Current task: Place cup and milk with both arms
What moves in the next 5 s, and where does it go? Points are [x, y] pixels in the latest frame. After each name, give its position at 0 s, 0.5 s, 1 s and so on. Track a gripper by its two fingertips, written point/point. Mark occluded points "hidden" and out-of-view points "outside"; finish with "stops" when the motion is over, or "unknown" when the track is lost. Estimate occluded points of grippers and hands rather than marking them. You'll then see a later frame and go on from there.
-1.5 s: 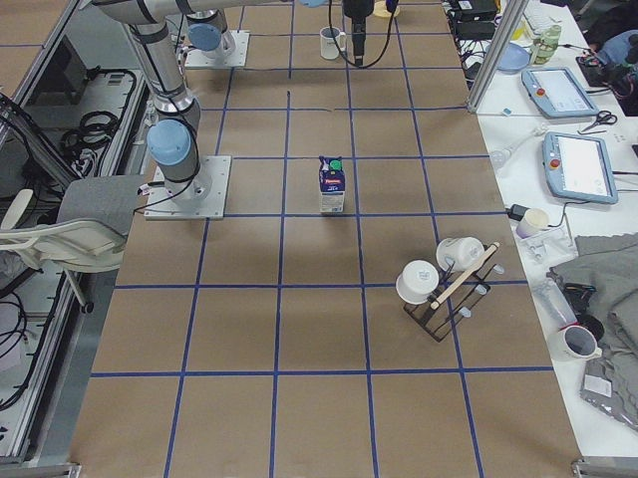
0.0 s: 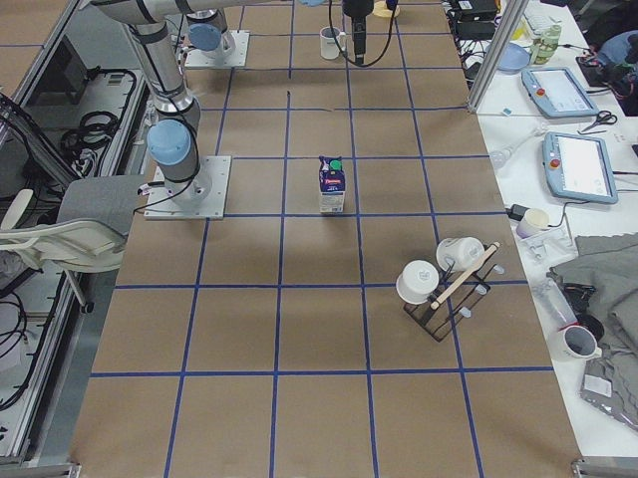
white mug: [331, 43] [331, 43] [331, 43] [331, 43] [331, 43] [331, 43] [331, 43] [331, 43] [333, 43] [340, 45] [360, 57]
robot's left gripper: outside outside outside outside outside outside/[330, 8] [328, 15]/[330, 25] [329, 26]/[331, 34] [329, 35]/[329, 36] [338, 33]/[338, 34] [359, 34]/[359, 34]

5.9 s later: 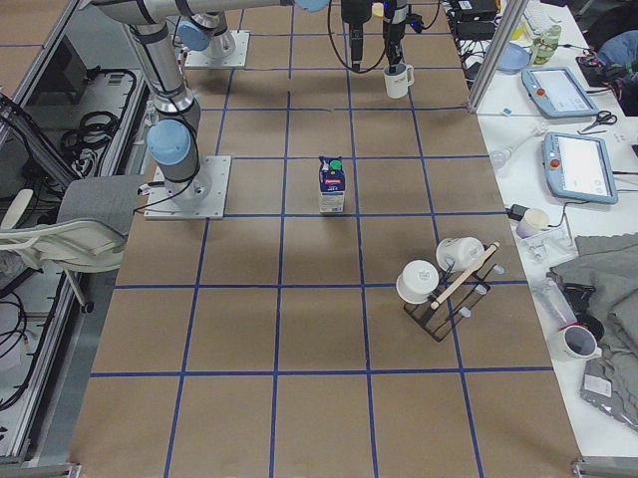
white mug: [398, 81] [397, 90] [397, 99] stops
blue and white milk carton: [332, 185] [332, 185] [332, 185] [332, 185] [332, 185] [332, 185] [332, 185] [332, 185] [346, 173] [363, 159] [377, 141]
robot's left gripper: [392, 71]/[393, 71] [391, 86]/[391, 86] [391, 79]/[393, 84] [388, 40]/[392, 51] outside outside outside stops
robot's right gripper: [356, 52]/[356, 71] [356, 51]/[356, 70] [356, 51]/[357, 70] [357, 55]/[358, 75] [352, 85]/[355, 106] [339, 126]/[341, 149] [331, 156]/[332, 180] [330, 159]/[330, 182] [330, 166]/[330, 178] [345, 156]/[345, 167] [382, 110]/[384, 121]

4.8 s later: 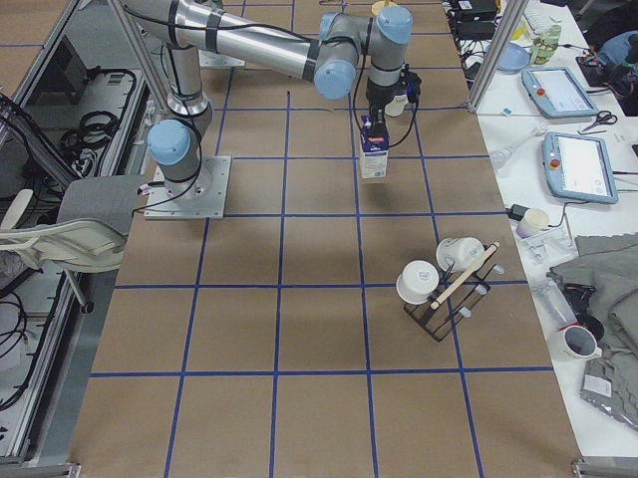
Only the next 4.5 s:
blue and white milk carton: [374, 149] [382, 126] [390, 105] [398, 104] stops
robot's right gripper: [371, 127]/[372, 138] [391, 89]/[392, 100] [395, 80]/[396, 90] [405, 77]/[406, 87] [408, 80]/[409, 90] [405, 81]/[406, 93] [407, 66]/[409, 85] [386, 41]/[389, 61] [342, 47]/[343, 68] [344, 60]/[345, 79]

